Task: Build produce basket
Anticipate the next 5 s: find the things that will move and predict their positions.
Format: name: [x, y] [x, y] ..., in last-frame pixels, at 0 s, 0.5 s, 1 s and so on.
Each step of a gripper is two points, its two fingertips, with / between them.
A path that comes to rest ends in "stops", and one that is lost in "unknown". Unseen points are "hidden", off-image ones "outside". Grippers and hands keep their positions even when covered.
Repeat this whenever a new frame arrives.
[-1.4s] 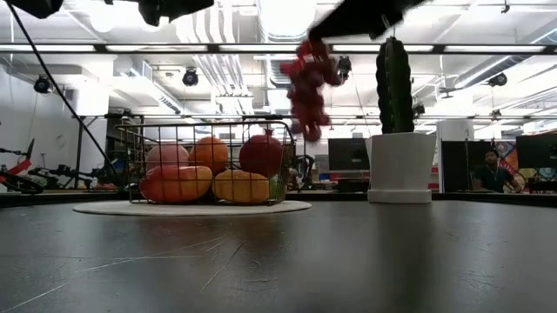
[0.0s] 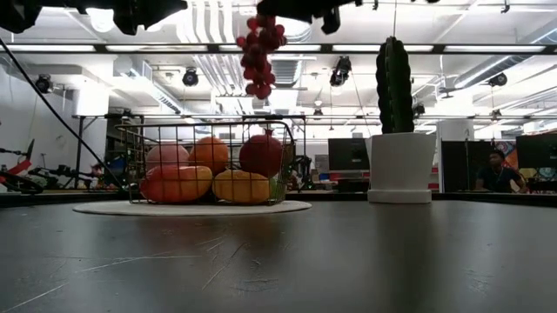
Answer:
red grape bunch: [260, 52] [245, 83] [229, 114] [217, 149] stops
left gripper: [187, 6]/[183, 3] [187, 6]/[183, 3] [187, 6]/[183, 3] [188, 6]/[184, 3] [204, 0]/[199, 0] [239, 4]/[234, 2] outside outside outside outside outside
right gripper: [257, 9]/[262, 16] [237, 21]/[245, 44] [218, 33]/[229, 71] [218, 32]/[224, 82] [263, 31]/[272, 38] [307, 49]/[310, 53] [310, 44]/[313, 49] [313, 41]/[315, 46] [314, 45]/[316, 50] [316, 51]/[319, 56] [321, 61]/[324, 66]

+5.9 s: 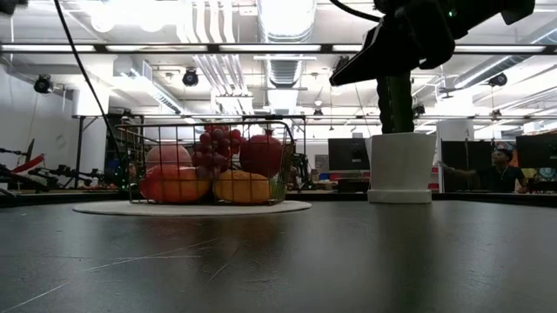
black grape bunch: hidden hidden hidden [1, 177] [30, 120] [134, 50] [216, 47] [250, 86] [251, 101] [251, 124] [244, 136]
left gripper: outside outside outside outside [99, 73]/[92, 57] [166, 32]/[159, 22] [235, 35]/[227, 26] [266, 79]/[258, 68] [268, 92]/[263, 80] [262, 96]/[259, 56] [260, 74]/[247, 18]
right gripper: [330, 80]/[332, 84] [331, 83]/[333, 87] [331, 83]/[333, 87] [331, 83]/[333, 87] [333, 86]/[336, 91] [338, 84]/[340, 89] [339, 83]/[342, 87] [339, 83]/[342, 88] [339, 83]/[342, 89] [339, 86]/[342, 91] [341, 89]/[343, 94]

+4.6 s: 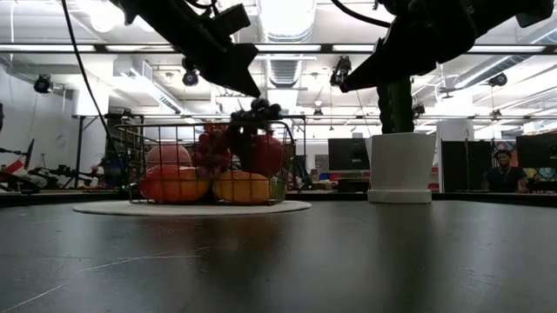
black grape bunch: [251, 130] [242, 137] stops
left gripper: [260, 96]/[259, 50] [259, 69]/[244, 10] [271, 46]/[247, 0] outside outside outside outside outside outside outside outside
right gripper: [339, 86]/[342, 91] [341, 90]/[344, 95] [344, 90]/[347, 96] outside outside outside outside outside outside [495, 43]/[474, 56] outside

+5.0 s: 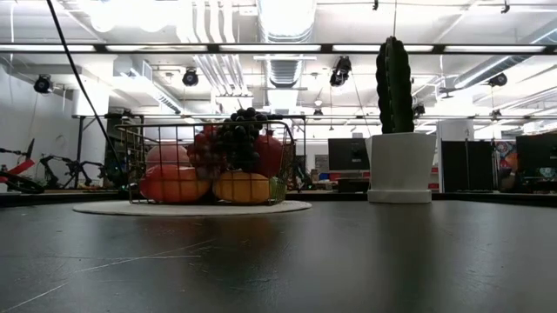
yellow mango: hidden hidden [355, 7] [336, 20] [335, 22] [335, 25] [334, 27] [312, 34] [257, 53] [207, 87] [191, 119]
left gripper: outside outside outside outside outside outside [327, 4]/[329, 0] [313, 9]/[318, 3] [265, 26]/[275, 25] [213, 63]/[216, 73] [196, 96]/[181, 105]
right gripper: outside outside [344, 1]/[359, 14] [318, 4]/[326, 22] [318, 8]/[326, 25] [318, 13]/[327, 29] [318, 17]/[328, 32] [328, 14]/[331, 33] [350, 8]/[338, 38] [363, 14]/[349, 44] [363, 16]/[349, 45]

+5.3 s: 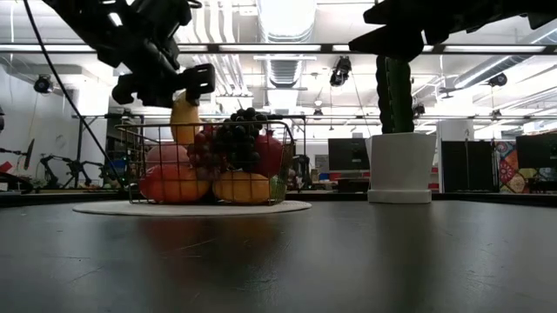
yellow mango: [185, 120] [189, 129] [193, 139] [198, 151] stops
left gripper: [194, 99]/[172, 106] [200, 109]/[170, 115] [206, 112]/[170, 118] [199, 74]/[172, 78] [157, 6]/[143, 5] [121, 33]/[125, 28] [117, 43]/[122, 38] [118, 47]/[123, 42] [120, 51]/[124, 47] [121, 57]/[125, 54] [122, 62]/[127, 58]
right gripper: [363, 16]/[349, 45] [364, 19]/[349, 47] [365, 22]/[350, 49] [365, 31]/[353, 52] [370, 54]/[370, 58] [413, 36]/[411, 43] [450, 2]/[436, 21] [442, 9]/[436, 33] stops

